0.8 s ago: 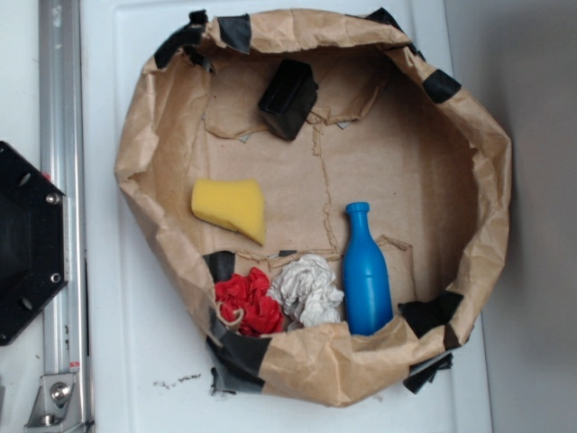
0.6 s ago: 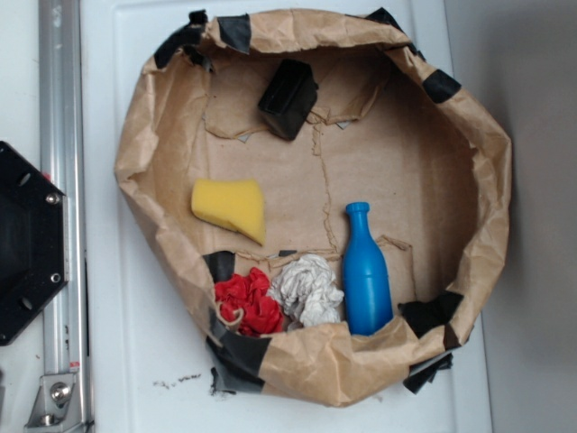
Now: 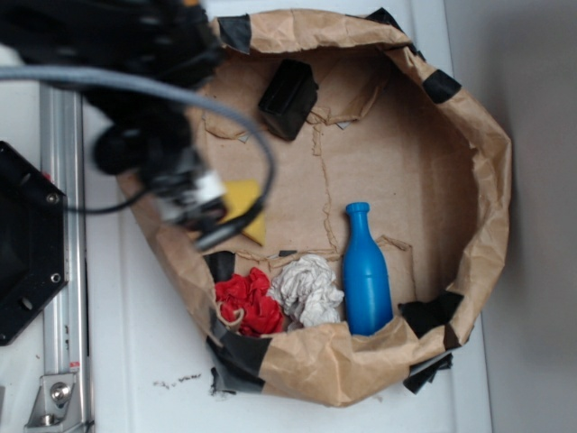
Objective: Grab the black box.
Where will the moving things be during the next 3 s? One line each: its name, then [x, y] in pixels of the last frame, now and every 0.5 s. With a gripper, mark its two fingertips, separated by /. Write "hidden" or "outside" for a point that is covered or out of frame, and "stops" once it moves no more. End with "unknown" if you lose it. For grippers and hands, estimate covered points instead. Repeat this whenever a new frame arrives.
robot gripper: [162, 206]/[195, 177] [300, 145]/[335, 115] [268, 129]/[311, 93] [261, 113]/[306, 82] [261, 108]/[307, 78] [270, 109]/[312, 81] [276, 109]/[316, 83]

